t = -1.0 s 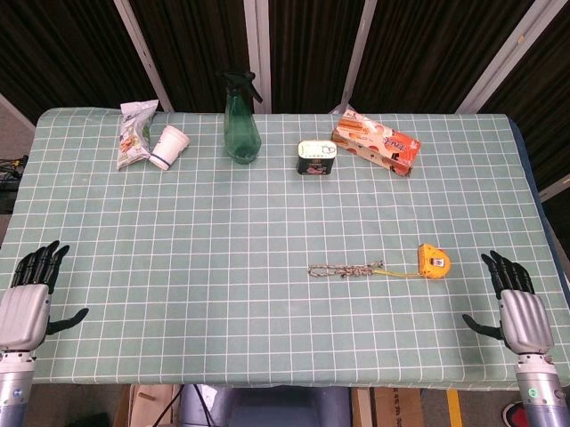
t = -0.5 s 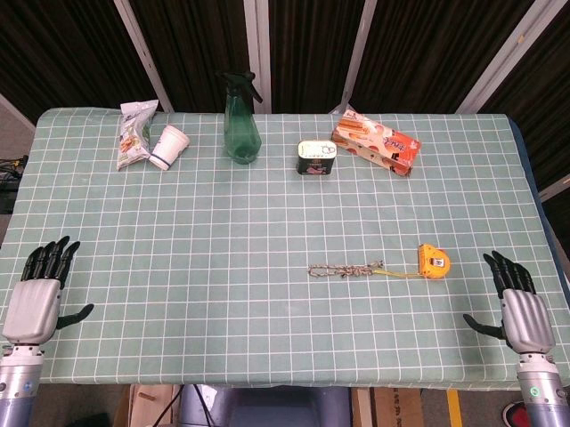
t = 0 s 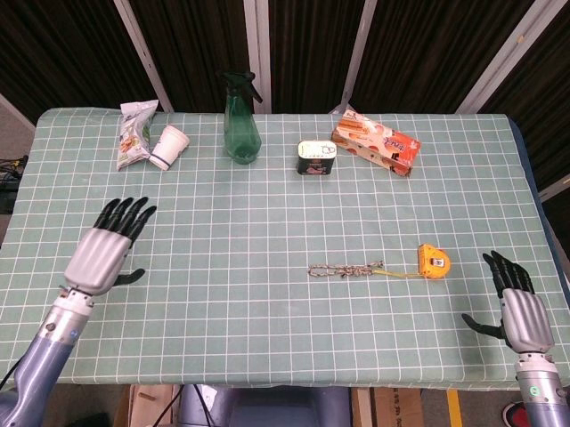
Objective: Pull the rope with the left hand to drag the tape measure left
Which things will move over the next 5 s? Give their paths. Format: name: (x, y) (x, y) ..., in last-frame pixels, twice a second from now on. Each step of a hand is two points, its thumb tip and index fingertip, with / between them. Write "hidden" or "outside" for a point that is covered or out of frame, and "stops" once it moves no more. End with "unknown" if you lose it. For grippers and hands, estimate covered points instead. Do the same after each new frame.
yellow tape measure: (434, 262) (434, 262) (434, 262) (434, 262) (434, 262) (434, 262) (434, 262) (430, 262) (407, 263) (352, 261) (285, 257)
braided speckled rope: (346, 270) (346, 270) (346, 270) (346, 270) (346, 270) (346, 270) (347, 270) (341, 269) (314, 262) (259, 251) (191, 242)
left robot hand: (143, 271)/(155, 208) (231, 253)/(254, 220) (280, 264)/(299, 244) (302, 273)/(315, 261) (310, 277)/(319, 270) (313, 276)/(319, 271) (314, 274)/(318, 271) (308, 271)/(311, 268) (280, 262)/(284, 259) (221, 249)/(226, 245) (151, 237)/(155, 234)
right robot hand: (463, 316)/(484, 254) (463, 315)/(485, 254) (465, 315)/(488, 254) (466, 314)/(491, 254) stops

